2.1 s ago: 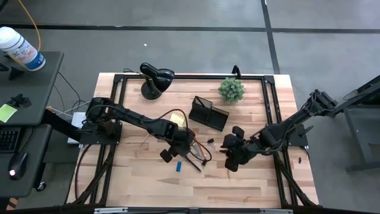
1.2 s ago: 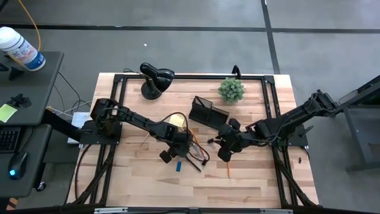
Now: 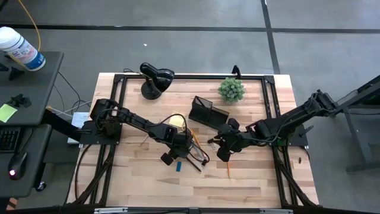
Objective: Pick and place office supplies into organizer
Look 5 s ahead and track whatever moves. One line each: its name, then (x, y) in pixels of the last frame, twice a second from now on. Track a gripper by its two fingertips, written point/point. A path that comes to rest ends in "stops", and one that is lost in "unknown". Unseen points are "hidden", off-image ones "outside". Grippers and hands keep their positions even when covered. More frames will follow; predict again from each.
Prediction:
robot's left gripper: (185, 152)/(181, 156) (184, 156)/(183, 157) (185, 158)/(185, 158) (186, 158)/(186, 158) (185, 159)/(185, 159) (189, 156)/(189, 156) (191, 157)/(191, 157) (191, 159)/(190, 160) (193, 152)/(190, 156) (192, 155)/(189, 159) (191, 157)/(188, 160)

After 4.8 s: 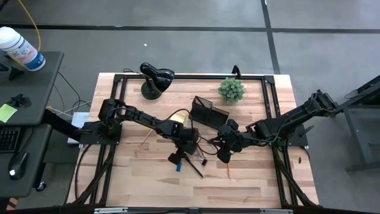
robot's left gripper: (191, 155)/(188, 159) (190, 158)/(187, 161) (190, 158)/(187, 162) (191, 159)/(187, 162) (189, 160)/(185, 163) (188, 160)/(185, 163) (187, 162)/(187, 162) (187, 162)/(186, 162) (187, 161)/(187, 161) (186, 160)/(186, 160) (189, 158)/(189, 158)

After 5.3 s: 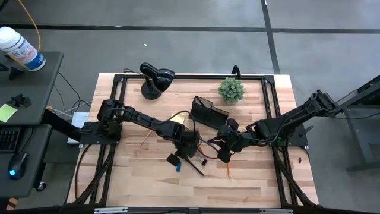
black pen: (194, 166) (193, 165) (193, 164) (193, 164) (194, 144) (197, 107) (199, 102) (201, 106) stops
robot's left gripper: (189, 157)/(188, 159) (188, 158)/(186, 160) (188, 159)/(187, 160) (186, 159)/(186, 159) (187, 141)/(187, 141) (192, 100)/(192, 100) (187, 94)/(187, 94) (187, 92)/(187, 92) (191, 92)/(191, 92) (195, 92)/(195, 92) (198, 93)/(196, 94)
robot's right gripper: (213, 142)/(214, 139) (213, 142)/(214, 139) (213, 142)/(214, 139) (213, 142)/(214, 139) (220, 132)/(221, 129) stops

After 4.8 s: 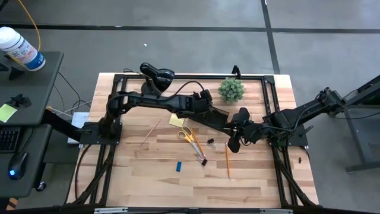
robot's left gripper: (196, 94)/(196, 95) (198, 91)/(194, 93) (190, 103)/(188, 107) (178, 127)/(177, 130) (156, 140)/(156, 142) (146, 140)/(146, 142) (138, 143)/(139, 146) (137, 142)/(140, 147) (140, 137)/(144, 142) (140, 142)/(145, 147) (139, 142)/(144, 147)
robot's right gripper: (221, 130)/(222, 126) (221, 130)/(222, 126) (228, 128)/(230, 125) (230, 127)/(231, 123) (227, 129)/(228, 126) (217, 122)/(219, 119) (208, 118)/(210, 116) (201, 125)/(202, 124) stops

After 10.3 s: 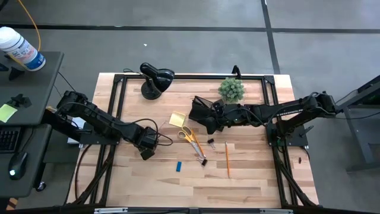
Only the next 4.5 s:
pale pink pencil: (156, 132) (158, 133) (157, 132) (168, 121) (178, 109) (187, 100) (193, 99) (199, 102) stops
robot's left gripper: (144, 143)/(145, 145) (144, 142)/(145, 142) (148, 136)/(149, 136) (154, 128)/(154, 128) (161, 115)/(161, 115) (175, 109)/(175, 109) (180, 109)/(180, 109) (184, 113)/(184, 113) (185, 114)/(185, 114) (186, 116)/(186, 116)
robot's right gripper: (197, 121)/(199, 120) (197, 121)/(199, 120) (196, 120)/(198, 119) (195, 120)/(195, 118) (205, 112)/(205, 110) (208, 100)/(209, 96) (211, 95)/(212, 86) (207, 98)/(207, 89) (208, 99)/(207, 90) (208, 97)/(208, 95)

